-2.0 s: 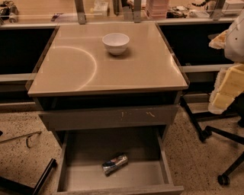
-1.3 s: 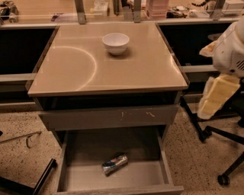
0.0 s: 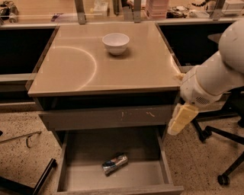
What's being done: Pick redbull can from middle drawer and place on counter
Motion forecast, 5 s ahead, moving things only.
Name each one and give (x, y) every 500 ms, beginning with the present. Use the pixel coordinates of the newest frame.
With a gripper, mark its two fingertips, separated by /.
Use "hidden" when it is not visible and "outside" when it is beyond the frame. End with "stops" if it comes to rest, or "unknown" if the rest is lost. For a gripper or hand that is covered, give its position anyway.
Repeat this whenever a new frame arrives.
robot gripper with yellow fingers: (174, 77)/(170, 133) (160, 102)/(155, 152) (157, 104)/(150, 154) (155, 107)/(147, 156) (146, 118)/(140, 163) (139, 127)/(133, 169) (136, 132)/(130, 174) (132, 134)/(127, 173) (124, 138)/(123, 176) (123, 139)/(121, 176) (120, 141)/(119, 176)

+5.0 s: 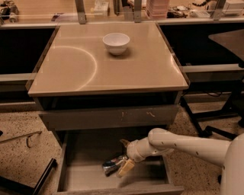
silver and blue Red Bull can: (115, 165) (115, 165) (114, 164) (114, 164) (113, 164) (115, 160) (117, 157) (116, 155) (112, 150) (108, 145) (108, 132)
robot gripper with yellow fingers: (120, 141)/(119, 176) (116, 144)/(115, 179) (114, 148)/(113, 177) (112, 152)/(111, 173) (111, 157)/(110, 168) (113, 153)/(112, 165) (115, 149)/(115, 162) (114, 147)/(113, 161) (110, 141)/(110, 157) (106, 136)/(106, 153) (106, 121)/(106, 140)

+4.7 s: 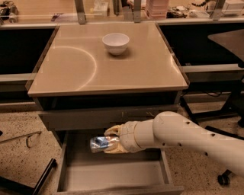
silver and blue Red Bull can: (107, 144) (109, 126) (112, 108) (114, 92) (115, 81) (116, 70) (116, 69) (115, 73) (113, 77) stops
robot gripper with yellow fingers: (104, 134)/(104, 151) (107, 115)/(107, 134) (110, 96)/(109, 116) (112, 80)/(111, 101) (112, 70)/(112, 89) (112, 60)/(113, 78) (112, 58)/(113, 77) (112, 62)/(111, 80) (110, 67)/(108, 83) (110, 66)/(108, 83) (112, 58)/(109, 84)

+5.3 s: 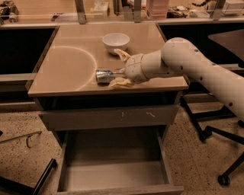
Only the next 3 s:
robot gripper with yellow fingers: (114, 50)/(109, 86) (115, 50)/(111, 90) (117, 51)/(116, 99) (130, 37)/(124, 94) (159, 14)/(145, 90) (192, 0)/(166, 79) (212, 0)/(176, 76)

